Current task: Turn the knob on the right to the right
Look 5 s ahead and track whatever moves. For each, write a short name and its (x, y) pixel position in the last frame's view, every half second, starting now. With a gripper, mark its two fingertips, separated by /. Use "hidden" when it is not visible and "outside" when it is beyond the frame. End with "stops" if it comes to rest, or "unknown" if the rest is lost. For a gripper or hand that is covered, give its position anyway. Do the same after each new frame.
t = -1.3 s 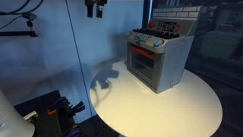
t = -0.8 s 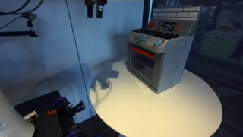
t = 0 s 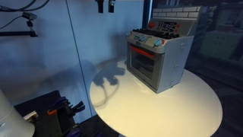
gripper: (111, 12)/(102, 13) (126, 10)/(116, 11) (141, 12)/(129, 13) (147, 20)/(135, 20) (147, 21)/(136, 20) (151, 29)/(140, 27) (158, 37)/(147, 34) (162, 41)/(151, 36) (163, 44)/(152, 38) (162, 44)/(151, 39) (162, 43)/(152, 37)

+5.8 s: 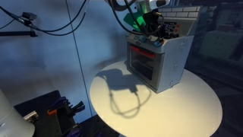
gripper: (161, 42)/(151, 35) (160, 42)/(151, 35) (159, 42)/(151, 36) (158, 42)/(152, 37) (159, 42)/(156, 39) (158, 41)/(157, 40) (158, 42)/(157, 40) (157, 42)/(156, 40) stops

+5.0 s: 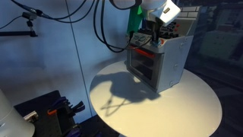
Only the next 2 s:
gripper: (156, 42)/(156, 39) (148, 40)/(149, 29) (135, 43)/(136, 31) (125, 42)/(125, 32) (114, 39)/(114, 32)

